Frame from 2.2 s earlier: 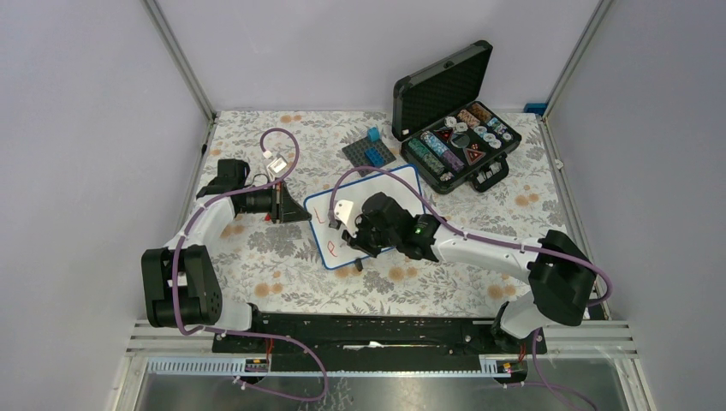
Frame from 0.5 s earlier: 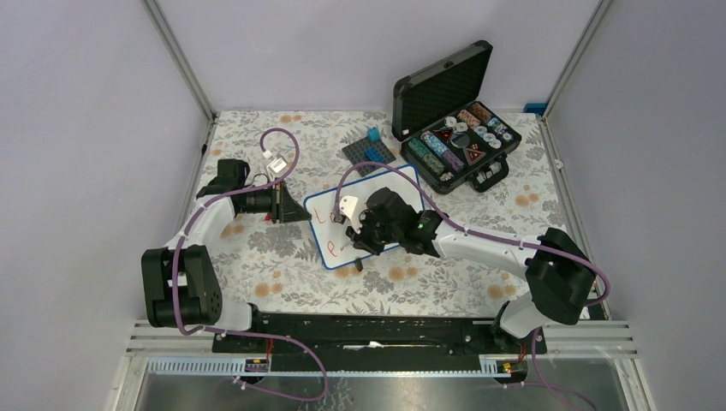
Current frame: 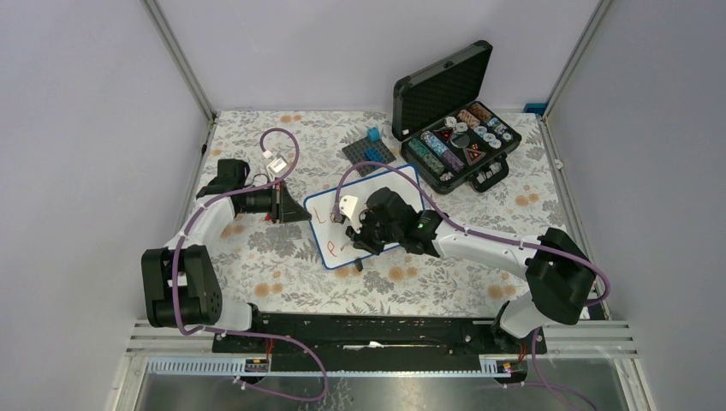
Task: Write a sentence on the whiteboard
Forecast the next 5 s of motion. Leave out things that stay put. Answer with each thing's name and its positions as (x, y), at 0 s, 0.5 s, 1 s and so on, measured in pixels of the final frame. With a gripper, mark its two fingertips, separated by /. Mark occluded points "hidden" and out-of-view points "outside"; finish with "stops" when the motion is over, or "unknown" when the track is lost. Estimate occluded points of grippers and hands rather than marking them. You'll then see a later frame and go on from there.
white marker pen: (354, 238) (356, 235) (358, 238) (362, 240) (366, 236) (363, 233) (361, 236) (364, 238) (367, 227) (367, 225) (370, 233)
robot's right gripper: (354, 244)/(355, 241) (355, 239)/(356, 237) (358, 240)/(359, 237) (362, 247)/(363, 244) (366, 239)/(367, 237) (363, 236)/(364, 234) (361, 242)/(362, 239) (365, 242)/(366, 239) (366, 228)/(367, 226) (366, 227)/(367, 224) (370, 240)/(371, 238)

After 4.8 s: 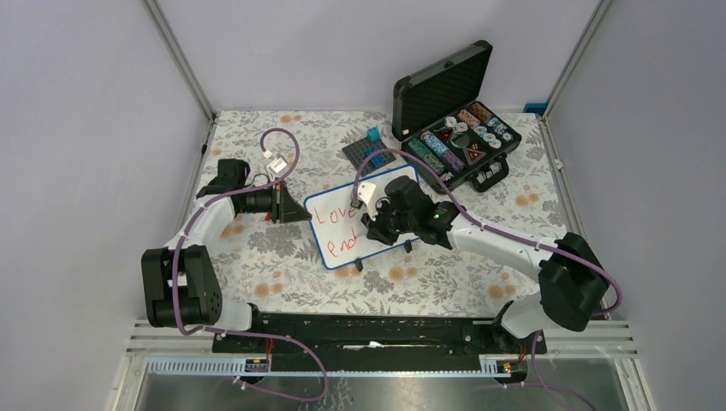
white marker pen: (369, 230) (372, 237) (377, 238) (383, 232) (381, 230) (379, 227) (377, 225) (378, 231) (381, 234) stops
robot's right gripper: (368, 235)/(369, 232) (370, 241)/(371, 239) (374, 245)/(375, 243) (380, 237)/(381, 234) (376, 235)/(377, 233) (375, 227)/(376, 225) (374, 228)/(375, 226) (376, 235)/(377, 233) (382, 238)/(383, 236) stops

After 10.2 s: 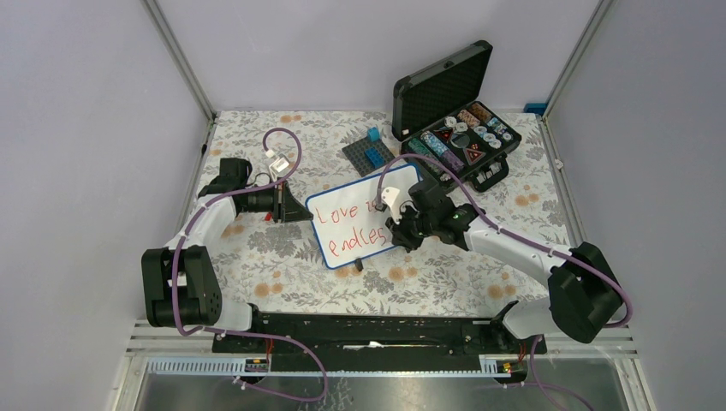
white marker pen: (394, 237) (398, 228) (405, 222) (404, 220) (402, 222) (402, 224) (403, 228) (405, 233) (409, 233) (413, 231) (415, 227)
robot's right gripper: (393, 242)/(394, 239) (395, 232)/(396, 230) (404, 224)/(405, 222) (402, 223)/(403, 221) (398, 227)/(400, 225) (401, 228)/(402, 225) (406, 229)/(407, 227) (406, 236)/(407, 234) (402, 241)/(403, 239) (410, 236)/(411, 233) (412, 231)/(414, 229)

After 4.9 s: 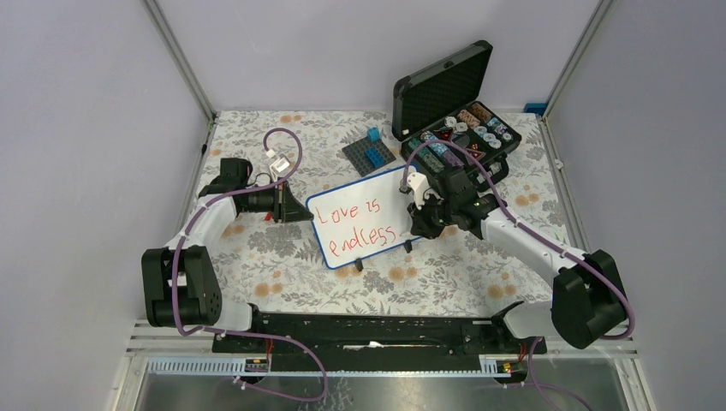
white marker pen: (415, 227) (415, 227) (412, 224) (409, 229) (407, 232) (406, 232) (406, 232) (404, 230) (401, 215) (396, 220) (387, 230)
red marker cap: (269, 215) (269, 215) (269, 215) (269, 215) (269, 215) hidden (271, 212) (262, 187) (319, 182) (349, 234) (355, 239)
robot's left gripper: (314, 216)/(314, 216) (314, 216)/(314, 216) (300, 197)/(307, 204) (255, 205)/(268, 208) (260, 215)/(271, 217) (262, 216)/(271, 218) (270, 214)/(271, 214) (262, 198)/(263, 198) (319, 183)/(320, 184) (348, 239)/(348, 240) (352, 241)/(352, 243)
robot's right gripper: (412, 231)/(414, 229) (413, 230)/(414, 228) (407, 226)/(408, 224) (403, 233)/(404, 231) (401, 234)/(402, 232) (400, 234)/(401, 232) (400, 234)/(401, 232) (400, 231)/(400, 229) (401, 214)/(401, 212) (397, 218)/(398, 217) (390, 228)/(390, 227)

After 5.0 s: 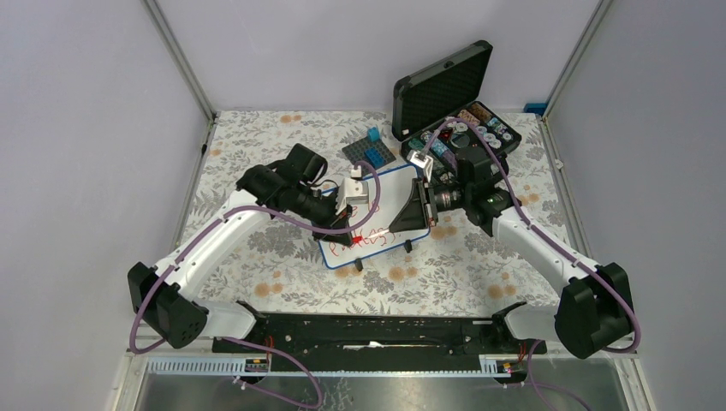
white marker pen: (387, 230) (384, 233) (383, 233) (382, 233) (381, 234) (383, 231) (380, 233) (371, 238) (380, 210) stops
red marker cap: (355, 240) (357, 241) (357, 243) (358, 243) (359, 242) (363, 239) (361, 240) (354, 245) (362, 215) stops
robot's left gripper: (352, 241)/(352, 243) (353, 243)/(353, 244) (354, 245)/(354, 246) (355, 246)/(355, 247) (356, 245)/(356, 246) (361, 240)/(361, 241) (358, 241)/(358, 242) (364, 224)/(367, 237) (339, 186)/(347, 206) (351, 207)/(352, 215) (354, 208)/(353, 213)
robot's right gripper: (389, 228)/(389, 228) (388, 232)/(388, 231) (387, 231)/(387, 230) (387, 231)/(387, 230) (385, 232)/(385, 231) (382, 231)/(382, 230) (374, 234)/(374, 233) (370, 242)/(370, 241) (381, 207)/(381, 206) (383, 199)/(382, 198) (381, 205)/(381, 204)

